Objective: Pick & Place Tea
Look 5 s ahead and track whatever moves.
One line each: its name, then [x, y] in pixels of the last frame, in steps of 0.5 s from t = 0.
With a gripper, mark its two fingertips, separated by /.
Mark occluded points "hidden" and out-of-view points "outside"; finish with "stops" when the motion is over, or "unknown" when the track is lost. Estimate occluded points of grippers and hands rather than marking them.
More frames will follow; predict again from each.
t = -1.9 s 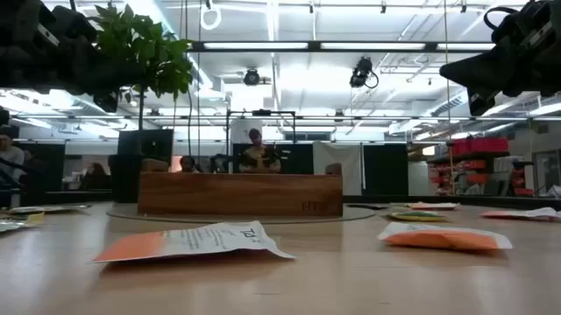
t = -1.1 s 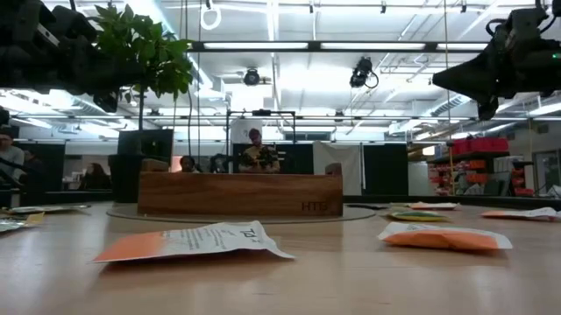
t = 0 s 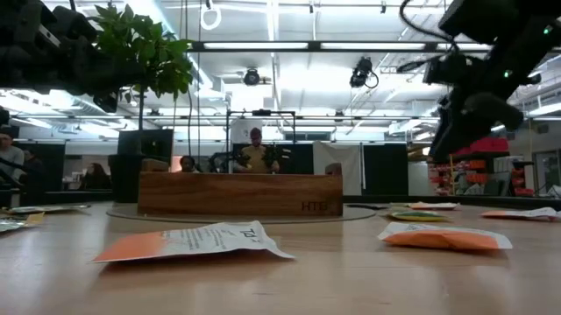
robot's right gripper: [435, 162]/[431, 158] [446, 195]/[441, 187] [433, 175]/[430, 169] [451, 206]/[444, 195] [451, 209]/[446, 198] [450, 212]/[447, 204] [447, 212]/[447, 212] [420, 191]/[420, 191] [444, 211]/[436, 198] [440, 216]/[433, 203] [442, 216]/[441, 215]

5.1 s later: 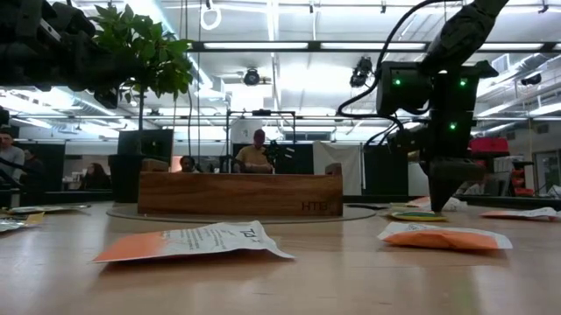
orange and white tea packet: [437, 203] [416, 176] [395, 150] [371, 117] [342, 84] [330, 73] [329, 73] [328, 72] [314, 57] [281, 20] [274, 10]
robot's left gripper: [146, 69]/[145, 67] [146, 65]/[145, 63] [157, 76]/[156, 74] [182, 86]/[177, 76] [233, 73]/[230, 65] [283, 68]/[284, 62] [314, 75]/[314, 70] [313, 70]/[313, 70] [302, 66]/[302, 66] [262, 22]/[262, 22] [261, 15]/[261, 15]
robot's right gripper: [442, 215]/[442, 215] [416, 181]/[416, 181] [392, 128]/[392, 128] [376, 91]/[376, 91] [348, 46]/[348, 46] [342, 40]/[342, 40] [340, 39]/[340, 39] [336, 39]/[336, 39] [349, 17]/[341, 27] [340, 18]/[334, 28] [307, 29]/[306, 36]

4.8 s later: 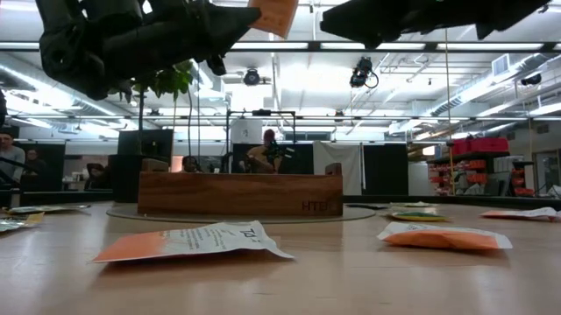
orange and white tea packet: [274, 9] [274, 12] [279, 32] [283, 51] [288, 71] [291, 82] [293, 93] [285, 105] [250, 117] [206, 127] [198, 135]
robot's left gripper: [261, 14]/[261, 14] [261, 16]/[261, 16] [262, 20]/[262, 20] [266, 37]/[265, 32] [268, 52]/[267, 44] [287, 60]/[287, 53] [286, 72]/[286, 67] [284, 75]/[284, 75] [239, 84]/[239, 84] [201, 111]/[201, 111] [195, 128]/[194, 128]
robot's right gripper: [322, 17]/[319, 25] [293, 18]/[293, 25] [293, 14]/[293, 15] [296, 44]/[296, 44] [306, 69]/[306, 69] [312, 88]/[312, 88] [312, 88]/[312, 88] [312, 83]/[311, 84] [321, 67]/[320, 75] [324, 71]/[323, 78] [325, 73]/[324, 81]

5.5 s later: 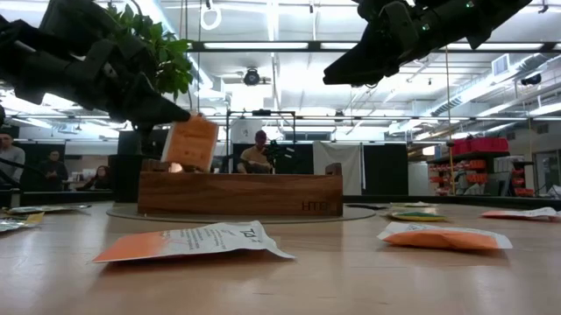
orange and white tea packet: [190, 143] [191, 149] [195, 156] [196, 169] [195, 176] stops
robot's left gripper: [189, 119]/[189, 119] [190, 120]/[190, 120] [197, 130]/[197, 130] [196, 153]/[196, 153] [195, 156]/[195, 155] [200, 146]/[198, 143] [200, 83]/[198, 75] [197, 66]/[192, 57] stops
robot's right gripper: [325, 73]/[323, 80] [325, 73]/[323, 80] [324, 73]/[323, 81] [324, 73]/[323, 81] [325, 75]/[324, 82] [326, 77]/[325, 84] [330, 84]/[328, 91] [384, 143]/[383, 151] [518, 179]/[522, 186] [527, 181]/[535, 183] [556, 221]/outside

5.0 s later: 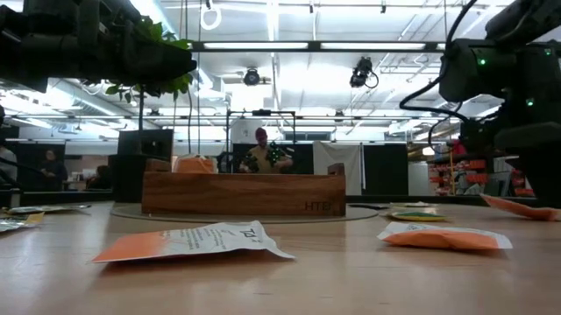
orange and white tea packet: [522, 209] [493, 183] [464, 156] [427, 139] [384, 128] [356, 109] [343, 101] [336, 97] [333, 99] [332, 103] [334, 99]
robot's left gripper: [198, 65]/[192, 57] [198, 65]/[192, 57] [198, 64]/[192, 54] [199, 68]/[194, 54] [234, 93]/[235, 79] [277, 93]/[280, 80] [311, 87]/[316, 68] [319, 84]/[327, 65] [318, 99]/[327, 82] [320, 98]/[320, 97] [319, 102]/[319, 102]
robot's right gripper: [556, 221]/outside [549, 222]/[550, 221] [507, 177]/[507, 177] [422, 141]/[422, 141] [389, 135]/[389, 135] [358, 115]/[358, 115] [346, 109]/[346, 109] [338, 104]/[338, 104] [335, 101]/[335, 101] [343, 106]/[343, 106] [363, 98]/[364, 93]

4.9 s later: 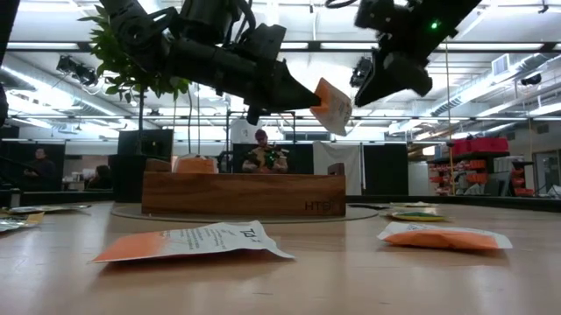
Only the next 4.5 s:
orange and white tea packet: [331, 107] [318, 57] [289, 13] [293, 5] [294, 11] [308, 44] [310, 82] [276, 91] [254, 84] [248, 75]
robot's left gripper: [319, 102]/[319, 102] [316, 45]/[316, 45] [276, 13]/[276, 13] [276, 4]/[276, 4] [276, 6]/[276, 5] [272, 13]/[270, 6] [245, 83]/[244, 70] [250, 69]/[245, 49] [249, 70]/[243, 51] [249, 71]/[247, 61]
robot's right gripper: [357, 104]/[357, 100] [366, 73]/[369, 74] [343, 47]/[343, 58] [311, 15]/[311, 25] [302, 10]/[302, 11] [326, 48]/[326, 48] [336, 87]/[336, 87] [289, 87]/[289, 87] [270, 76]/[270, 76] [266, 73]/[266, 73]

